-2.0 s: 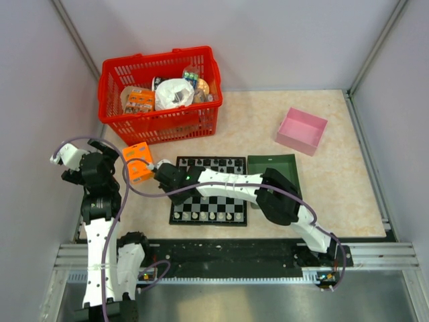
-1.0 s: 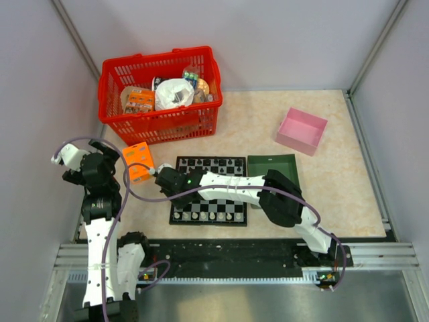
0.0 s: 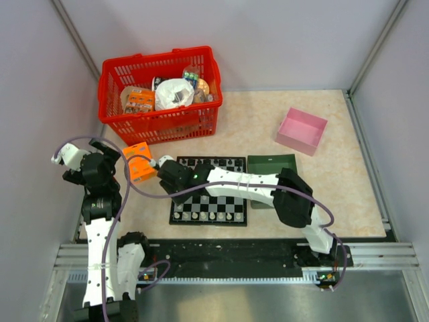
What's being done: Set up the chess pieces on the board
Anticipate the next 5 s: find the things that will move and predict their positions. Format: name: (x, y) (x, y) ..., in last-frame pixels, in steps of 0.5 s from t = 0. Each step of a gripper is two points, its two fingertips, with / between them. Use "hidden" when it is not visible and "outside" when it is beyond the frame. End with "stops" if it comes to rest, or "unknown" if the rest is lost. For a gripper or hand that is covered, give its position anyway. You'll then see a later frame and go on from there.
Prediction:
white pawn: hidden hidden (185, 197) (185, 197) hidden hidden (187, 206) stops
robot's right gripper: (175, 199)/(179, 196) (181, 186)/(187, 183) (183, 194)/(188, 190) (184, 193)/(186, 192) (182, 198)/(184, 198) (186, 203)/(187, 202) (186, 204)/(187, 203) (185, 205)/(186, 204) (184, 205)/(189, 201) (186, 188)/(192, 184) (187, 186)/(193, 182)

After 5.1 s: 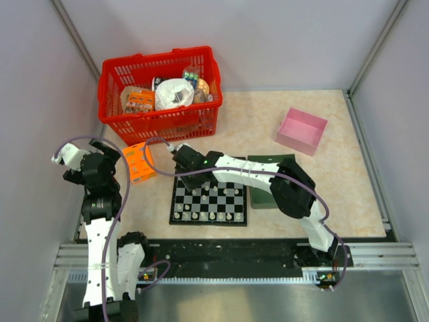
white pawn: (194, 192) (194, 192) (194, 192) (194, 192) (194, 192) hidden hidden hidden hidden (196, 207) (196, 207)
robot's right gripper: (188, 187)/(193, 184) (189, 187)/(193, 185) (189, 187)/(193, 185) (189, 187)/(193, 185) (191, 189)/(194, 187) (192, 191)/(194, 189) (192, 196)/(193, 195) (194, 205)/(195, 204) (193, 206)/(194, 205) (193, 206)/(196, 203) (193, 199)/(199, 194)

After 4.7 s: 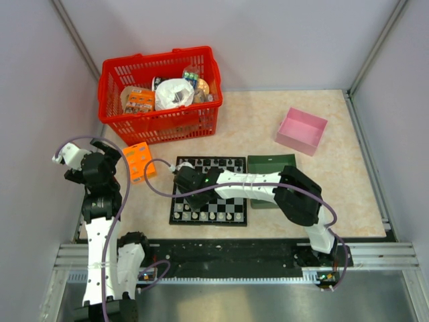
white pawn: hidden hidden (204, 197) (204, 197) (204, 197) hidden (205, 206) (205, 207) (205, 207) hidden (205, 207)
robot's right gripper: (192, 207)/(197, 203) (196, 192)/(202, 188) (200, 193)/(205, 189) (202, 195)/(204, 193) (202, 195)/(204, 194) (200, 199)/(202, 199) (201, 203)/(203, 203) (202, 205)/(203, 204) (202, 205)/(203, 204) (203, 205)/(208, 202) (201, 195)/(206, 192)

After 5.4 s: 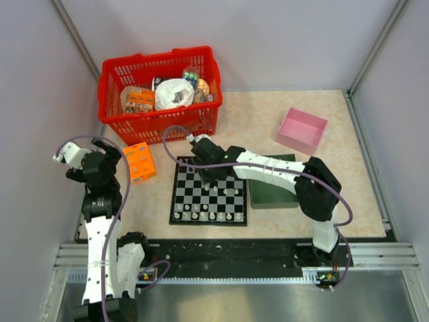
white pawn: (206, 187) (206, 187) (206, 187) (206, 187) (206, 187) hidden hidden (212, 207) stops
robot's right gripper: (202, 180)/(208, 177) (203, 185)/(208, 182) (203, 186)/(208, 183) (204, 186)/(208, 184) (206, 186)/(208, 185) (206, 192)/(207, 192) (209, 201)/(210, 201) (210, 203)/(211, 203) (211, 205)/(212, 205) (211, 206)/(213, 204) (210, 205)/(215, 202)

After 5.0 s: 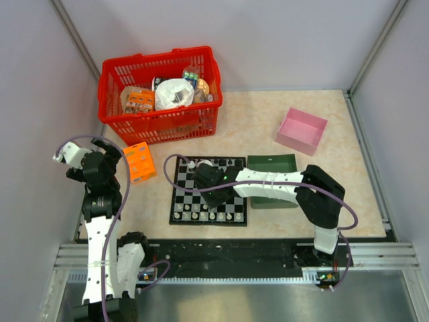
white pawn: hidden (215, 188) hidden hidden hidden hidden hidden (221, 207) stops
robot's right gripper: (210, 205)/(215, 202) (210, 184)/(217, 181) (211, 186)/(216, 183) (212, 187)/(216, 185) (214, 186)/(215, 186) (217, 199)/(218, 199) (219, 204)/(220, 203) (219, 204)/(221, 203) (218, 205)/(222, 203) (217, 199)/(223, 196) (221, 186)/(227, 183)

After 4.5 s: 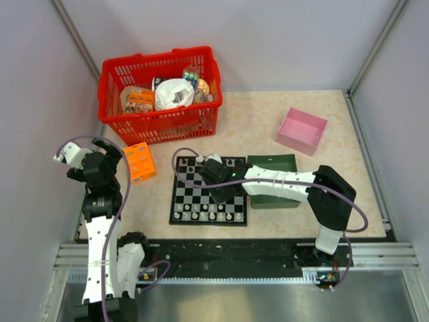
white pawn: hidden hidden (225, 191) (225, 191) (225, 191) (225, 191) (225, 191) hidden hidden (230, 207) (230, 207)
robot's right gripper: (217, 198)/(223, 195) (220, 186)/(227, 183) (221, 187)/(227, 185) (221, 187)/(228, 184) (220, 186)/(226, 183) (222, 188)/(227, 186) (224, 189)/(227, 187) (224, 188)/(225, 187) (227, 200)/(229, 200) (228, 204)/(230, 204) (228, 205)/(230, 204)

